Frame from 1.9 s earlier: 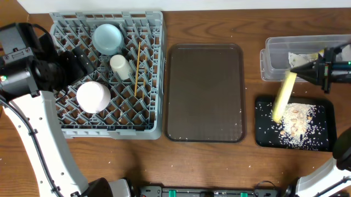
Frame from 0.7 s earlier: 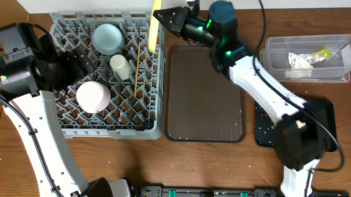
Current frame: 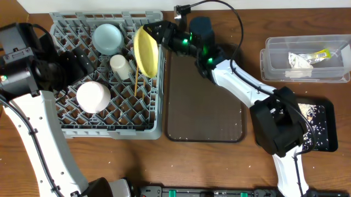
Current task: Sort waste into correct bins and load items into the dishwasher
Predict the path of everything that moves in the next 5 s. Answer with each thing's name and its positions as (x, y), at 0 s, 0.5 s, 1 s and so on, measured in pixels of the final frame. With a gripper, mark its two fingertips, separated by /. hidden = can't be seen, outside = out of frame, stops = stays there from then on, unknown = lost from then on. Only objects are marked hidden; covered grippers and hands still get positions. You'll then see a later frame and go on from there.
yellow plate: (146, 51) (146, 65) (146, 69) stops
right gripper: (143, 26)/(145, 30) (189, 19)/(195, 23) (229, 55)/(240, 67) (267, 102)/(284, 120) (292, 132)/(333, 129) (283, 136)/(322, 123) (272, 129)/(308, 117) (265, 123)/(300, 113) (269, 117)/(306, 111) (275, 114)/(313, 110) (276, 114)/(314, 111)

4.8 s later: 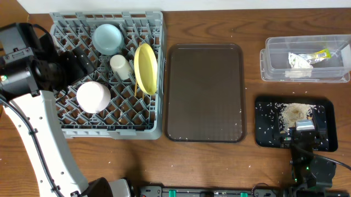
left gripper: (77, 48)/(93, 69) (77, 48)/(93, 69) (79, 51)/(95, 72) (86, 68)/(102, 90) (97, 88)/(123, 104) (101, 107)/(139, 110) (100, 111)/(141, 111) (100, 112)/(139, 111) stops

